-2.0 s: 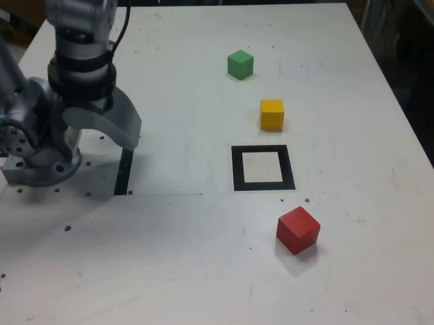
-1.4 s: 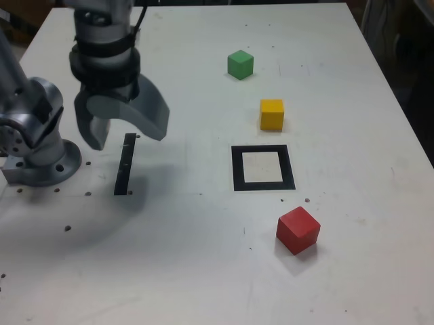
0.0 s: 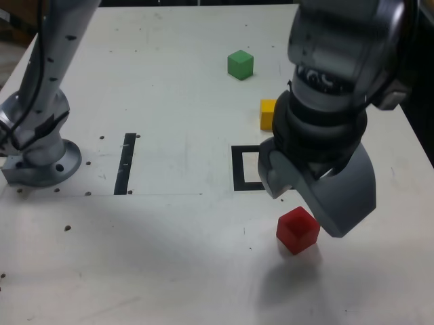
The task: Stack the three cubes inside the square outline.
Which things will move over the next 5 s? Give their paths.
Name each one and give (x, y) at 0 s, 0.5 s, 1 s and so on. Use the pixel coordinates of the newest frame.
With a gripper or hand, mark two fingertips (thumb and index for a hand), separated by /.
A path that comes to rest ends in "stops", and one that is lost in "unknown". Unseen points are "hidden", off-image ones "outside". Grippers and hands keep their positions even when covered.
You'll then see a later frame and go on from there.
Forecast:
red cube: (298, 230) (298, 230) (298, 230) (298, 230) (284, 198) (259, 145) (255, 153) (259, 155) (256, 163) stops
gripper: (346, 243)/(290, 191) (319, 257)/(273, 207) (305, 257)/(277, 227) (297, 246)/(282, 231) (284, 201)/(276, 195) (255, 154)/(246, 152) (244, 162)/(236, 161) (259, 165)/(247, 164) (293, 180)/(236, 169) (287, 104)/(227, 96) (278, 90)/(225, 84)

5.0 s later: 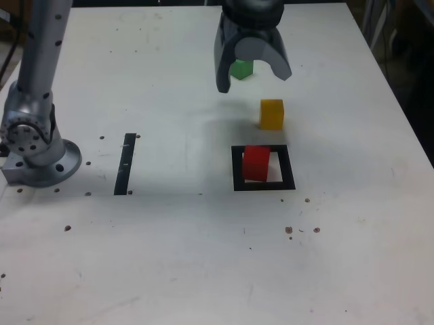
red cube: (256, 163) (256, 163) (256, 163) (256, 163) (256, 163) (256, 163) (256, 163) (264, 188) (293, 211) (300, 215) (300, 215)
yellow cube: (272, 114) (272, 114) (272, 114) (272, 114) (273, 114) (272, 105) (258, 67) (241, 91) (241, 109) (252, 136) (268, 147)
human hand: outside outside outside outside outside outside outside (261, 174)/(279, 207) (318, 56)/(327, 69) outside outside
gripper: (278, 90)/(225, 84) (290, 106)/(240, 99) (296, 116)/(253, 109) (284, 121)/(258, 116) (273, 121)/(261, 119) (265, 113)/(258, 111) (258, 74)/(250, 73) (238, 95)/(229, 93) (239, 112)/(230, 109) (250, 143)/(241, 141) (271, 152)/(262, 150)

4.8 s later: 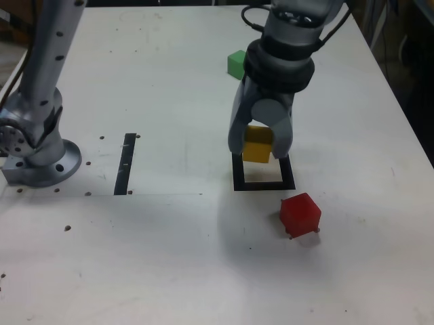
yellow cube: (258, 144) (283, 152) (301, 157) (307, 162) (309, 165) (309, 165) (309, 165) hidden hidden hidden hidden
gripper: (253, 149)/(245, 147) (280, 157)/(272, 155) (303, 160)/(291, 158) (339, 173)/(296, 163) (363, 148)/(299, 135) (368, 171)/(299, 139) (313, 240)/(265, 186) (320, 257)/(276, 207) (322, 255)/(284, 213) (309, 233)/(289, 213) (304, 234)/(287, 219)

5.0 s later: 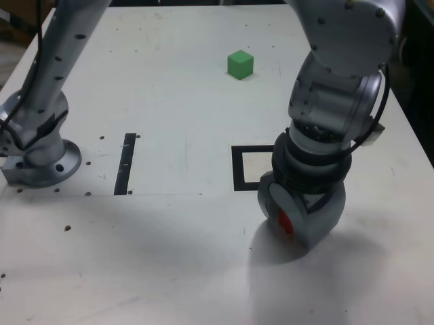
red cube: (298, 215) (276, 165) (254, 114) (249, 130) (251, 145) (254, 155) (257, 159) stops
gripper: (304, 234)/(287, 219) (292, 199)/(279, 188) (258, 125)/(244, 120) (245, 140)/(231, 137) (250, 160)/(237, 158) (255, 167)/(242, 165) (278, 173)/(244, 167) (294, 162)/(237, 150) (306, 109)/(238, 99) (365, 147)/(298, 133) (341, 153)/(282, 136)

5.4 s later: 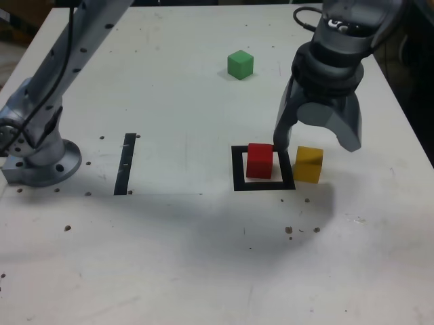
yellow cube: (309, 165) (309, 165) (309, 165) (311, 165) (315, 166) (305, 136) (261, 106) (260, 129) (258, 142) stops
gripper: (345, 158)/(287, 141) (347, 166)/(289, 151) (340, 174)/(290, 160) (318, 180)/(289, 171) (311, 173)/(302, 171) (302, 136)/(297, 135) (253, 115)/(248, 113) (257, 136)/(252, 135) (257, 149)/(250, 147) (298, 165)/(244, 147) (291, 133)/(231, 110)

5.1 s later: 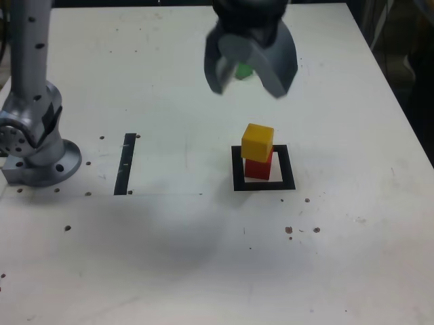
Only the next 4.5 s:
green cube: (240, 65) (240, 65) (240, 65) (240, 65) (240, 65) (239, 65) (239, 67) (243, 83) (247, 99) (255, 110)
human hand: outside outside outside outside outside outside outside outside (283, 100)/(296, 141) (278, 88)/(285, 114)
gripper: (290, 102)/(228, 81) (272, 41)/(218, 19) (260, 47)/(217, 23) (260, 70)/(222, 47) (249, 78)/(222, 61) (239, 75)/(224, 66) (238, 75)/(229, 70) (243, 50)/(233, 46) (248, 84)/(235, 78) (257, 127)/(243, 121)

